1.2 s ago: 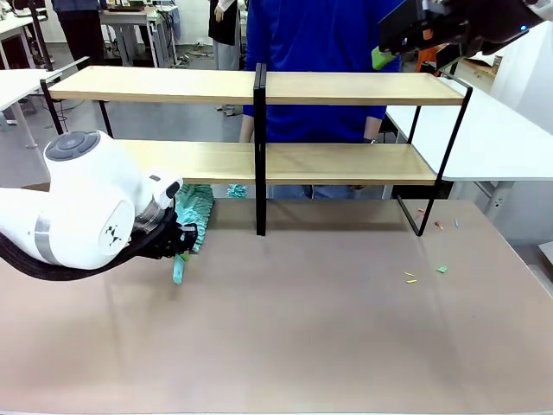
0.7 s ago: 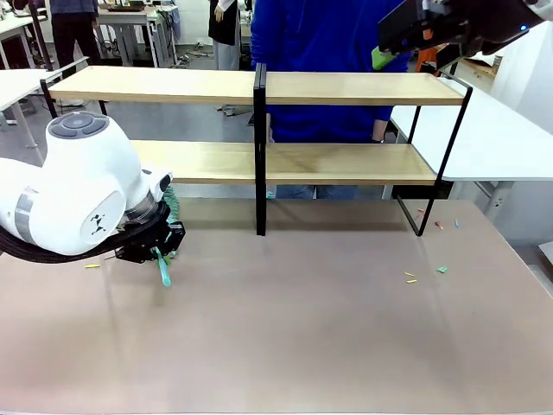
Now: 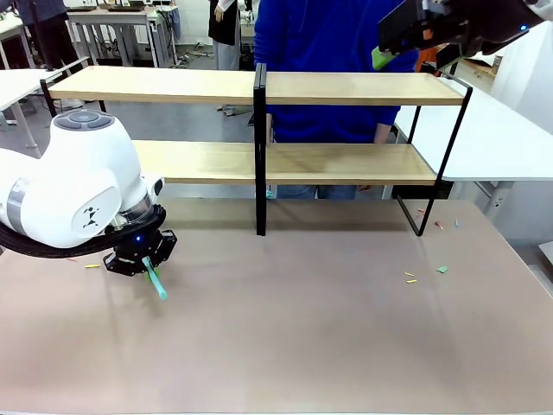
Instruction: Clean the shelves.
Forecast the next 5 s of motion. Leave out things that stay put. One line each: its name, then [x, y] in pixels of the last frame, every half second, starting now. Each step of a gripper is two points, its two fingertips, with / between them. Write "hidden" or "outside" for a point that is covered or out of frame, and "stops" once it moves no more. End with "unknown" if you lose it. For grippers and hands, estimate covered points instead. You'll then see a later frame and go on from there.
turquoise microfiber duster: [130, 230] [113, 236] [96, 242] [92, 248] [105, 254] [94, 203] hidden hidden hidden hidden [17, 39]
robot's left gripper: [159, 276]/[153, 278] [144, 287]/[138, 289] [104, 298]/[96, 300] [59, 269]/[50, 271] outside outside outside outside outside outside outside
robot's right gripper: [435, 65]/[377, 60] [435, 65]/[377, 60] [435, 65]/[377, 60] [435, 65]/[377, 59] [435, 65]/[377, 60] [435, 65]/[377, 60] [435, 65]/[377, 59] [435, 65]/[377, 59] [435, 65]/[377, 59] [435, 65]/[377, 59] [426, 82]/[370, 79]

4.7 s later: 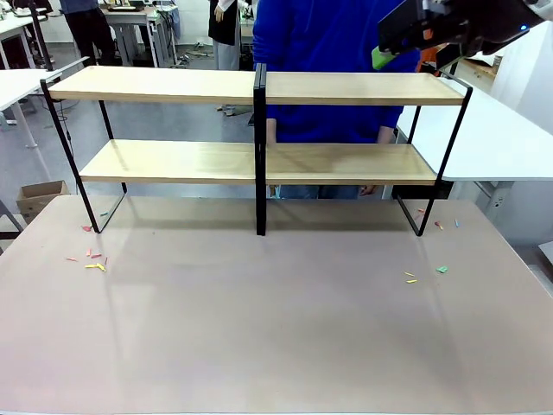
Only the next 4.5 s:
turquoise microfiber duster: hidden [17, 39] [168, 208] [182, 254] [187, 280] [181, 282] [181, 290] [181, 297] stops
robot's left gripper: outside outside [33, 259]/[40, 257] [112, 287]/[115, 283] [105, 286]/[107, 281] [95, 288]/[108, 264] [41, 244]/[44, 236] outside outside outside
robot's right gripper: [435, 65]/[377, 59] [423, 124]/[376, 116] [523, 176]/[525, 135] [538, 245]/[538, 205] outside outside [547, 233]/[551, 190] [504, 200]/[514, 152] stops

